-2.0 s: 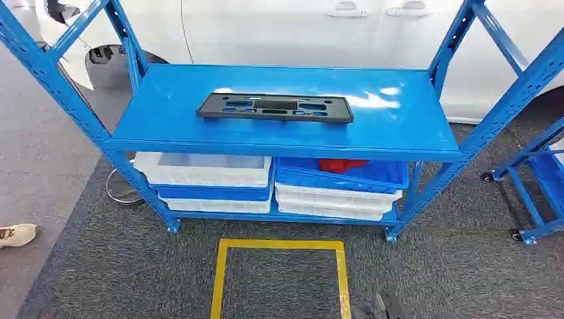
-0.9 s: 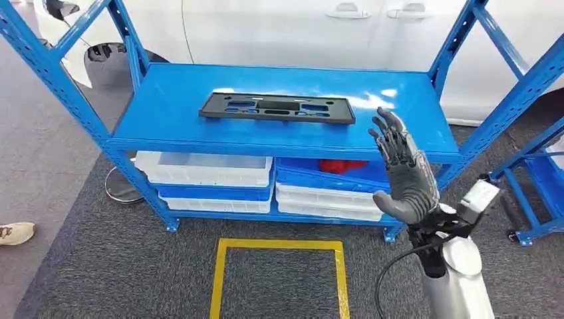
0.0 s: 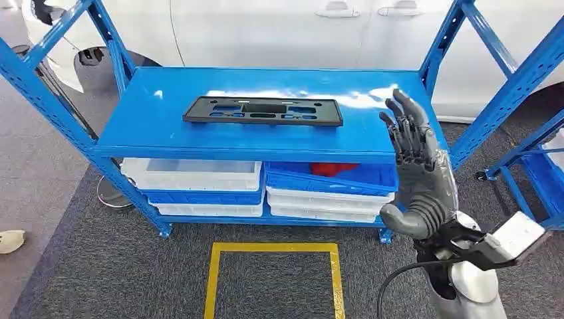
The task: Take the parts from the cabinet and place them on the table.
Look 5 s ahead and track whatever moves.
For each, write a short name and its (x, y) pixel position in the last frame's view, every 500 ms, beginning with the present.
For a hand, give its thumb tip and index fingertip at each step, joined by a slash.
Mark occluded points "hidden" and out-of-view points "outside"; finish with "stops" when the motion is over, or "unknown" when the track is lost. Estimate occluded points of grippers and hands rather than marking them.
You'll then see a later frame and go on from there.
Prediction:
black license plate holder: (264, 111) (264, 115) (264, 128) (264, 141) (269, 153) (269, 166) (265, 179) (268, 191) (272, 203) (271, 213) (262, 211)
right robot hand: (384, 210)/(396, 90) (425, 205)/(383, 94) (383, 203)/(371, 107) (342, 201)/(359, 120) (302, 215)/(312, 151) (262, 230)/(257, 176) (236, 237)/(220, 185) (229, 242)/(209, 191) (222, 247)/(199, 198) (227, 246)/(202, 199) (246, 234)/(221, 189)

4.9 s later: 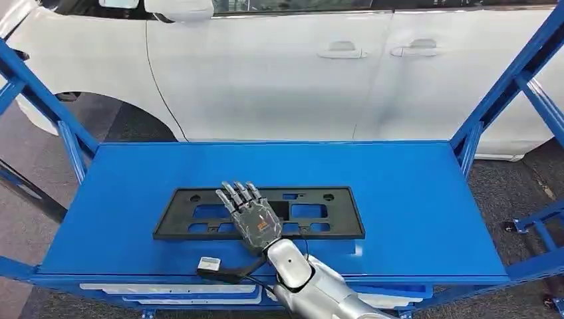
black license plate holder: (261, 212) (269, 204) (272, 199) (270, 197) (269, 194) (274, 166) (282, 122) (319, 127) (357, 132) (352, 130) (342, 125)
right robot hand: (243, 236)/(218, 191) (255, 225)/(234, 180) (261, 219)/(244, 178) (264, 215)/(249, 182) (266, 210)/(254, 187) (280, 190)/(275, 168) (300, 159)/(306, 135) (333, 173)/(352, 151) (365, 187)/(397, 167) (362, 184)/(396, 164) (355, 178)/(388, 157)

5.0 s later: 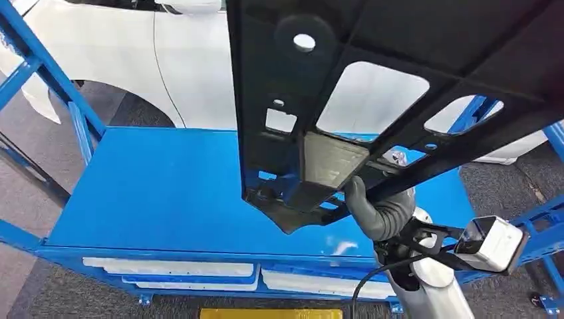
black license plate holder: (342, 125) (349, 125) (347, 130) (344, 130) (340, 127) (330, 121) (337, 92) (342, 95) (316, 126) (332, 146) (348, 165)
right robot hand: (355, 178)/(388, 157) (361, 177)/(394, 156) (361, 182)/(393, 160) (361, 182)/(393, 160) (359, 178)/(391, 156) (352, 172)/(384, 147) (365, 145)/(397, 116) (363, 149)/(394, 121) (340, 174)/(363, 146) (357, 191)/(366, 161) (374, 209)/(368, 175)

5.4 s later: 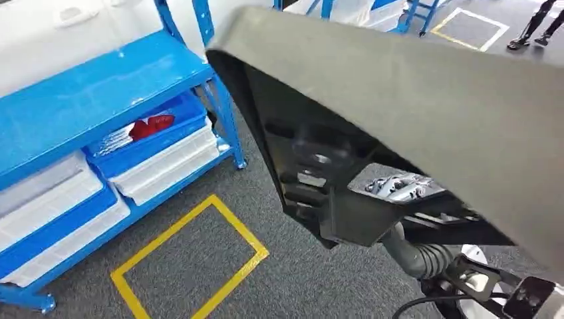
black license plate holder: (361, 181) (364, 169) (367, 156) (365, 153) (358, 152) (352, 142) (352, 130) (355, 128) (357, 135) (358, 142) (359, 149)
right robot hand: (388, 223)/(370, 187) (390, 209)/(372, 171) (393, 196)/(375, 156) (389, 191)/(371, 153) (381, 190)/(366, 155) (377, 180)/(368, 145) (378, 171)/(371, 135) (380, 171)/(374, 135) (381, 177)/(378, 142) (382, 182)/(385, 151) (382, 187)/(391, 159)

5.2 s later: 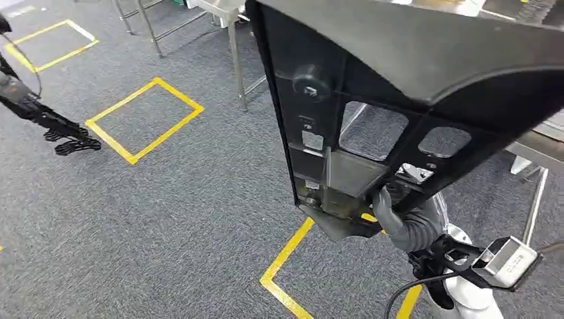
black license plate holder: (360, 152) (382, 148) (400, 140) (399, 138) (384, 137) (381, 137) (377, 137) (375, 137) (377, 139) (373, 139) (371, 139)
right robot hand: (382, 189)/(394, 162) (402, 187)/(420, 162) (418, 182)/(441, 159) (420, 179)/(444, 155) (407, 178)/(431, 153) (404, 178)/(428, 154) (400, 178)/(424, 154) (398, 178)/(422, 155) stops

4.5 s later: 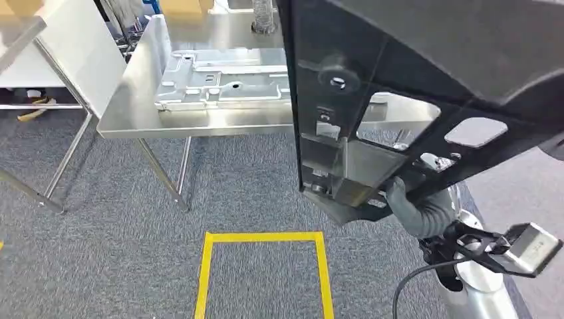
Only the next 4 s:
black license plate holder: (373, 139) (371, 139) (367, 139) (363, 138) (358, 137) (360, 132) (352, 130) (363, 115) (381, 90)
right robot hand: (397, 179)/(420, 157) (395, 180)/(419, 157) (390, 180)/(415, 157) (386, 180)/(411, 158) (381, 178)/(405, 156) (383, 174)/(407, 152) (377, 174)/(402, 151) (382, 154)/(398, 126) (391, 123)/(398, 97)

